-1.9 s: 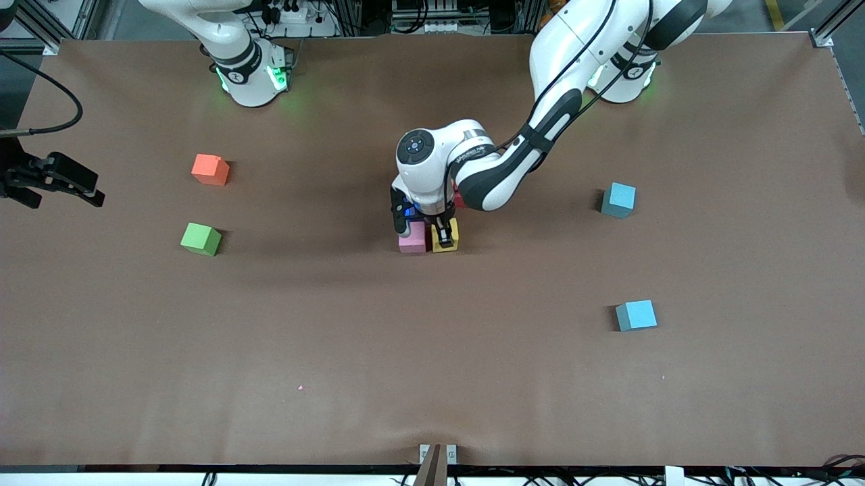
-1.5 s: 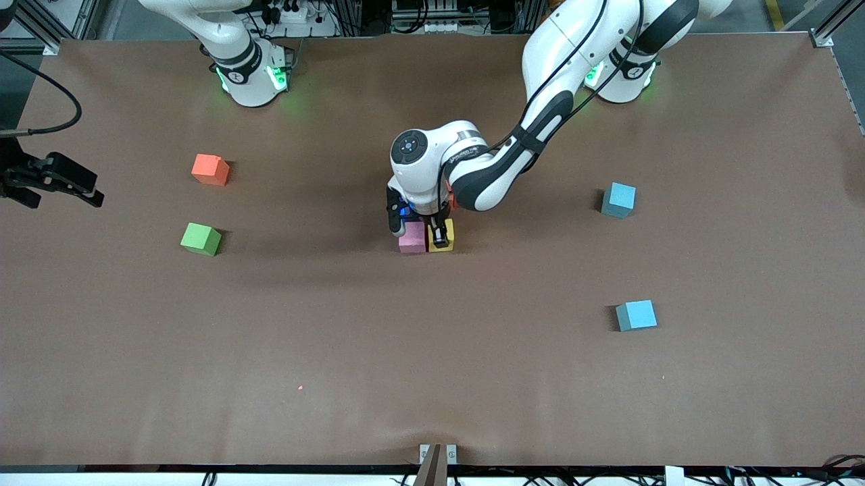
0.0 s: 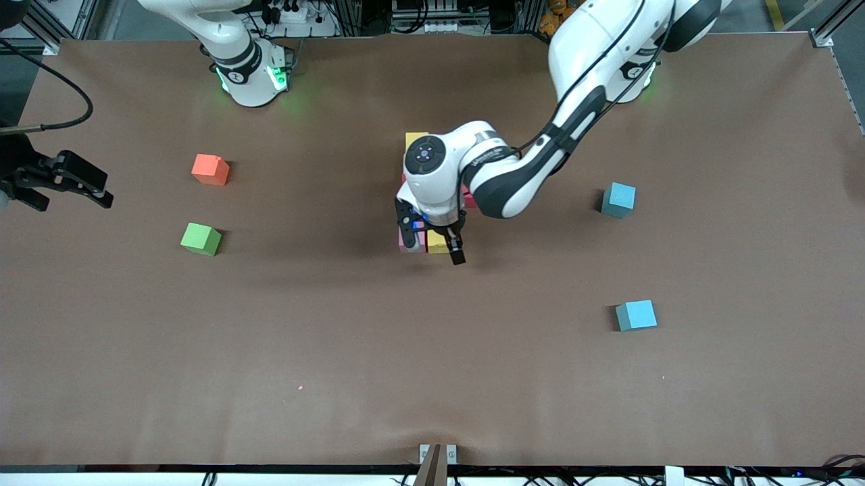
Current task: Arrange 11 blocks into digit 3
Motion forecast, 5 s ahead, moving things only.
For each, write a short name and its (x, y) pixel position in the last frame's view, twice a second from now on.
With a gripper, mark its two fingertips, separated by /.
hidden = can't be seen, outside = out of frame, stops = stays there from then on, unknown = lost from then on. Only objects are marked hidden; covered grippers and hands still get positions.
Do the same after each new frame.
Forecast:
robot's left gripper: (451, 226)/(460, 258) (506, 250)/(531, 283) (590, 286)/(629, 310) (636, 313)/(680, 325) (631, 321)/(672, 322) (622, 324)/(661, 322) (627, 322)/(665, 320) (624, 319)/(662, 317) (623, 315)/(658, 313) (626, 319)/(649, 320) (578, 306)/(600, 314)
robot's right gripper: (49, 205)/(109, 202) (35, 195)/(95, 193) (16, 190)/(77, 189) (11, 190)/(71, 190) (16, 193)/(75, 192) (19, 200)/(78, 199) (24, 208)/(82, 206) (26, 210)/(84, 208) (27, 213)/(85, 211) (28, 216)/(85, 214) (33, 222)/(90, 220)

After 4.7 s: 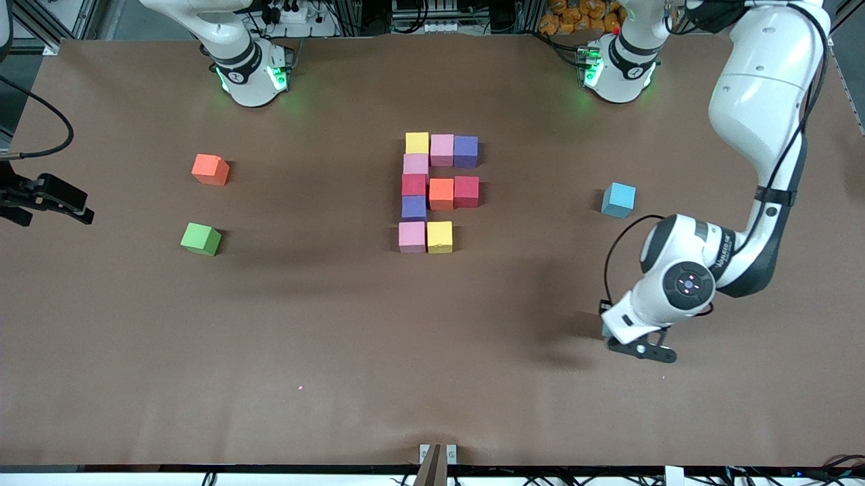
light blue block: hidden hidden hidden (495, 252) (483, 250) (474, 247) (473, 244) (472, 241) (471, 239) (467, 237) (463, 236)
robot's left gripper: (613, 319)/(636, 323) (551, 294)/(573, 304) (491, 249)/(508, 263) (495, 238)/(505, 256) (481, 237)/(489, 255) (474, 236)/(480, 254) (473, 233)/(477, 251) (473, 231)/(476, 249) (471, 229)/(473, 247) (465, 224)/(466, 242) (464, 226)/(465, 244)

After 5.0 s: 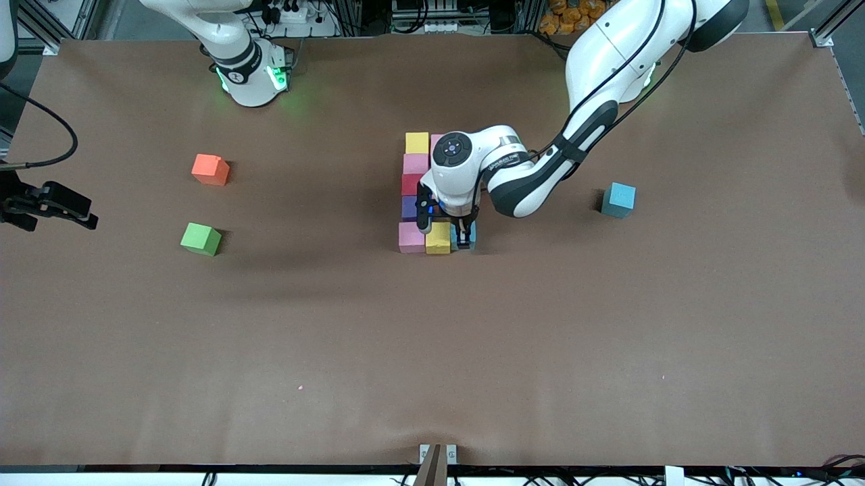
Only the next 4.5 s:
robot's left gripper: (464, 225)/(465, 244) (463, 227)/(464, 248) (461, 227)/(466, 260) (478, 220)/(493, 255) (551, 228)/(588, 265) (620, 248)/(673, 273) (700, 225)/(763, 238) (740, 192)/(804, 195) (722, 192)/(781, 191) (731, 181)/(791, 180)

